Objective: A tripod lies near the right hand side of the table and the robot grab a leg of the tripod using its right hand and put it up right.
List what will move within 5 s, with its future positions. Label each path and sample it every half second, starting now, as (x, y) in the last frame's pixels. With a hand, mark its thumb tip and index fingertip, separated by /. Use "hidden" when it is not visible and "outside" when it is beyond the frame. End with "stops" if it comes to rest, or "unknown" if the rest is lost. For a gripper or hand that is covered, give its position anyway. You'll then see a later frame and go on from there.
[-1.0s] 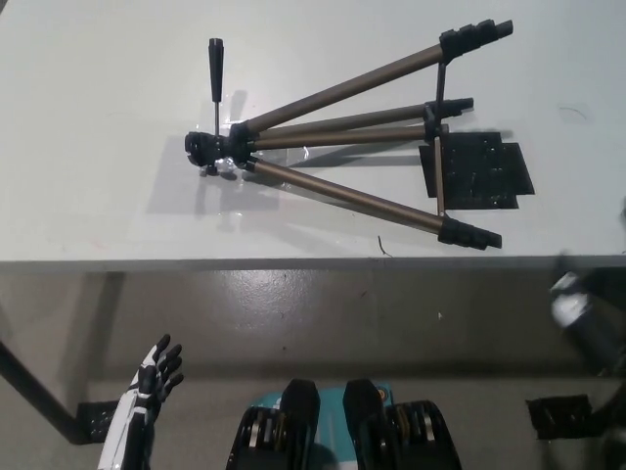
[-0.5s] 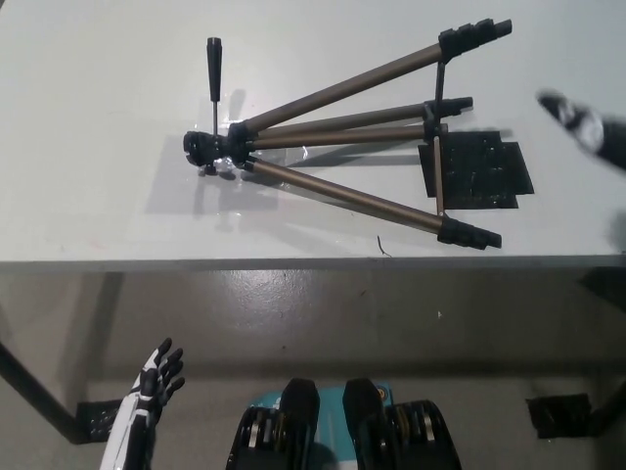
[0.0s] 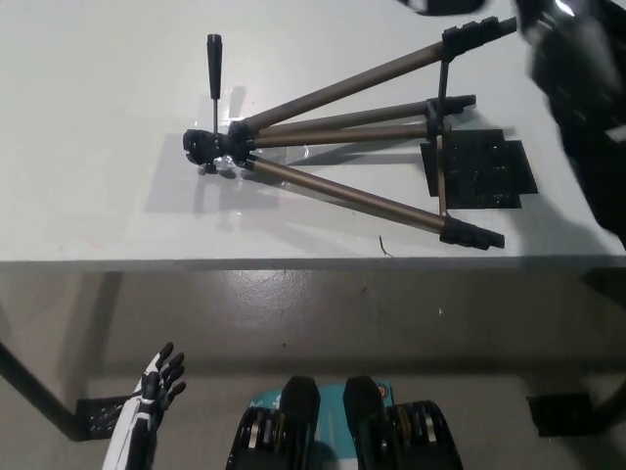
bronze and black tripod: (356, 134) (359, 135) (367, 136) (370, 143) (364, 119) (386, 57) (418, 23) (427, 22) (437, 29) stops
left robot hand: (153, 374)/(170, 344) (155, 378)/(172, 350) (155, 378)/(171, 348) (155, 379)/(172, 349) (156, 381)/(173, 352) (159, 391)/(174, 363) (159, 402)/(174, 373) (160, 412)/(173, 381) (159, 406)/(173, 374) stops
right robot hand: (393, 0)/(460, 0) (360, 60)/(388, 21) (391, 90)/(381, 65) (406, 103)/(389, 81) (407, 85)/(372, 55) (434, 54)/(412, 18) (467, 26)/(458, 8) (463, 56)/(460, 39) (458, 104)/(454, 92) (455, 105)/(473, 65) (439, 101)/(505, 15)

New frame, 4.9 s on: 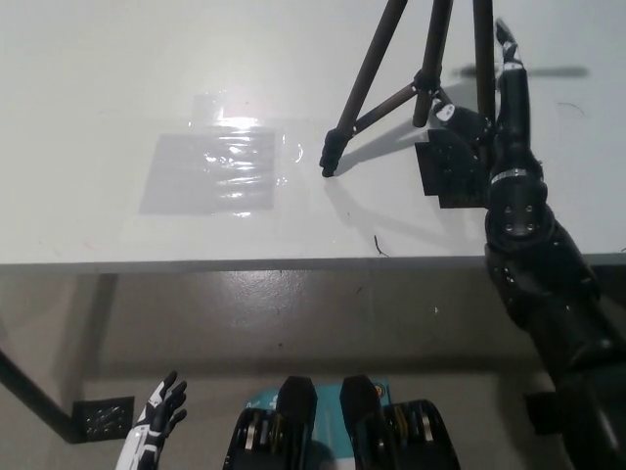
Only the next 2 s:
left robot hand: (160, 405)/(174, 373) (162, 409)/(175, 378) (162, 409)/(175, 378) (159, 410)/(177, 376) (159, 357)/(184, 317)
right robot hand: (437, 107)/(499, 21) (443, 84)/(523, 1) (481, 176)/(555, 78) (434, 449)/(487, 326) (406, 395)/(469, 293)

